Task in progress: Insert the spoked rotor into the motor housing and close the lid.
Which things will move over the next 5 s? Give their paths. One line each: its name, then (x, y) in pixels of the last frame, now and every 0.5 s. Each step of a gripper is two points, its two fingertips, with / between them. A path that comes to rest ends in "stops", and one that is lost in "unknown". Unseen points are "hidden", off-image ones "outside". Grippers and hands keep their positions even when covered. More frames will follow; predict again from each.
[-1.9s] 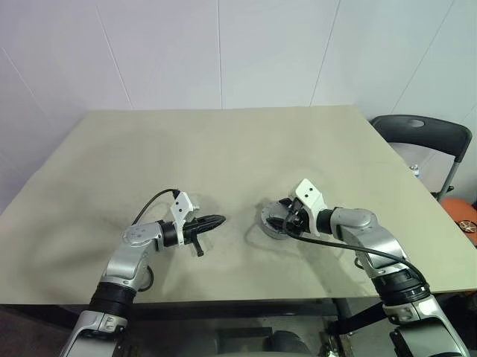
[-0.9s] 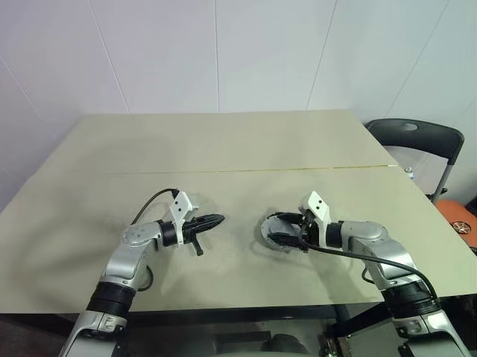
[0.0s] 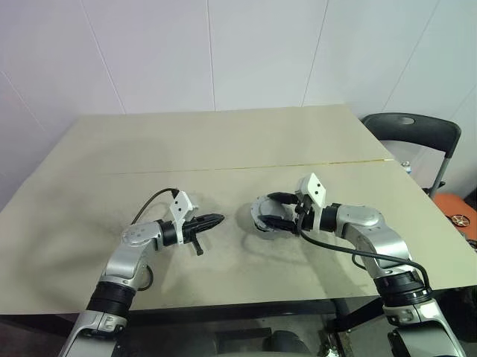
gray round lid: (271, 213) (280, 213) (282, 219) (282, 219) (284, 220) (286, 221) (286, 223) (288, 224) (289, 226) (290, 223) (286, 216)
round metal motor housing: (271, 223) (280, 222) (282, 224) (282, 224) (284, 225) (286, 226) (286, 227) (288, 229) (289, 230) (290, 228) (287, 221)
left gripper: (224, 217)/(222, 216) (224, 217)/(222, 216) (224, 217)/(222, 216) (224, 217)/(222, 216) (226, 217)/(224, 216) (250, 216)/(248, 214) (281, 216)/(279, 214) (284, 218)/(282, 216) (283, 225)/(281, 222) (280, 227)/(278, 225) (278, 225)/(275, 223)
right gripper: (258, 217)/(267, 196) (268, 217)/(279, 196) (271, 222)/(280, 202) (271, 223)/(281, 202) (273, 224)/(283, 204) (275, 224)/(285, 205) (274, 226)/(287, 206) (275, 228)/(289, 207) (282, 226)/(296, 210) (288, 226)/(305, 216) (281, 225)/(293, 220)

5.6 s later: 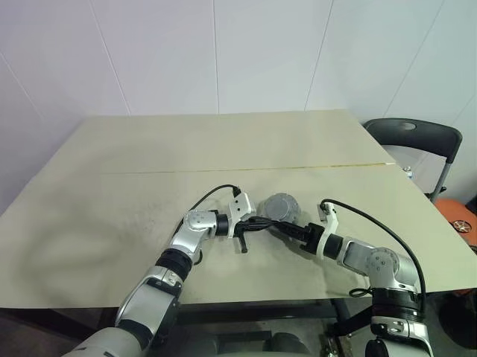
gray round lid: (282, 208) (273, 189) (257, 190) (255, 194) (249, 190) (243, 187) (148, 184) (145, 186) (141, 189) (135, 192) (134, 193)
round metal motor housing: (282, 213) (274, 193) (257, 192) (256, 196) (250, 192) (244, 188) (148, 189) (146, 190) (142, 193) (136, 195) (135, 196)
left gripper: (274, 222)/(272, 220) (261, 201)/(259, 201) (231, 191)/(229, 195) (252, 188)/(247, 196) (247, 179)/(243, 189) (241, 170)/(238, 181) (142, 173)/(145, 184) (127, 165)/(132, 180) (156, 180)/(152, 184) (214, 208)/(194, 191) (215, 205)/(195, 187)
right gripper: (273, 222)/(277, 225) (266, 204)/(271, 208) (254, 206)/(259, 210) (252, 210)/(257, 213) (250, 206)/(255, 210) (248, 202)/(252, 206) (246, 201)/(249, 204) (246, 203)/(251, 203) (251, 201)/(260, 196) (255, 198)/(271, 185) (252, 202)/(269, 183)

